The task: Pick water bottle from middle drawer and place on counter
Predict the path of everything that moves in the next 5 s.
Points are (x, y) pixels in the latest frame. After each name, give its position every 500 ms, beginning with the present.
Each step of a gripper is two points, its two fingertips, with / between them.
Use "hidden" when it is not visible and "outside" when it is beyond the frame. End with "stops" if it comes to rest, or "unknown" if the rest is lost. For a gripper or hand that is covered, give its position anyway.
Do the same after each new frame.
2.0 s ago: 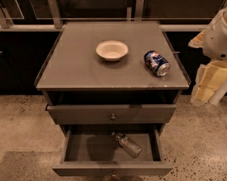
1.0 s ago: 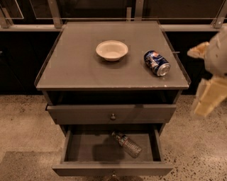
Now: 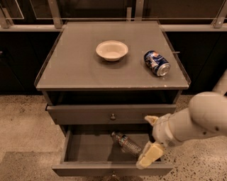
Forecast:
robot gripper: (145, 118)/(139, 167) (146, 122)/(137, 169) (143, 135)/(131, 177) (139, 141)/(125, 179) (140, 141)/(125, 179) (142, 139)/(121, 171) (141, 132)/(117, 160) (139, 127)/(116, 154) (139, 128)/(116, 155) (136, 128)/(114, 155) (135, 130)/(114, 156)

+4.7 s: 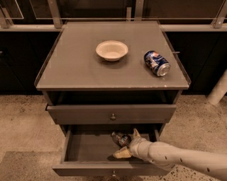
clear plastic water bottle: (128, 144) (128, 144) (128, 144) (128, 144) (126, 144) (129, 144) (133, 145) (137, 145) (144, 146) (151, 147) (156, 136)
robot gripper: (135, 129)/(113, 155) (135, 131)/(114, 156) (135, 133)/(115, 155) (133, 136)/(117, 153) (128, 138)/(120, 148) (133, 139)/(125, 149) (137, 140)/(130, 151) (142, 140)/(136, 153) (148, 141)/(143, 154) (155, 141)/(150, 155) (160, 128)/(155, 145)

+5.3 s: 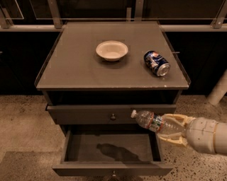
clear plastic water bottle: (159, 124) (156, 112) (156, 111) (149, 97) (145, 92) (142, 92) (139, 92) (137, 91) (137, 91) (137, 82) (139, 63)
robot gripper: (163, 116)/(158, 135) (161, 102)/(155, 124) (159, 102)/(155, 123) (152, 89)/(149, 107) (146, 84)/(146, 101) (142, 83)/(143, 100) (139, 82)/(140, 100) (136, 81)/(137, 99) (135, 81)/(137, 99) (137, 72)/(139, 91) (140, 52)/(143, 72)

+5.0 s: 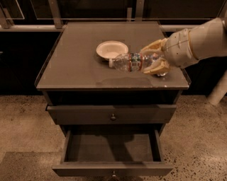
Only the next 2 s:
clear plastic water bottle: (139, 63) (128, 59) (117, 58) (111, 59) (111, 61)
robot gripper: (140, 52)/(143, 72) (130, 47)/(133, 67) (118, 49)/(120, 65) (111, 49)/(113, 66) (112, 52)/(115, 69)

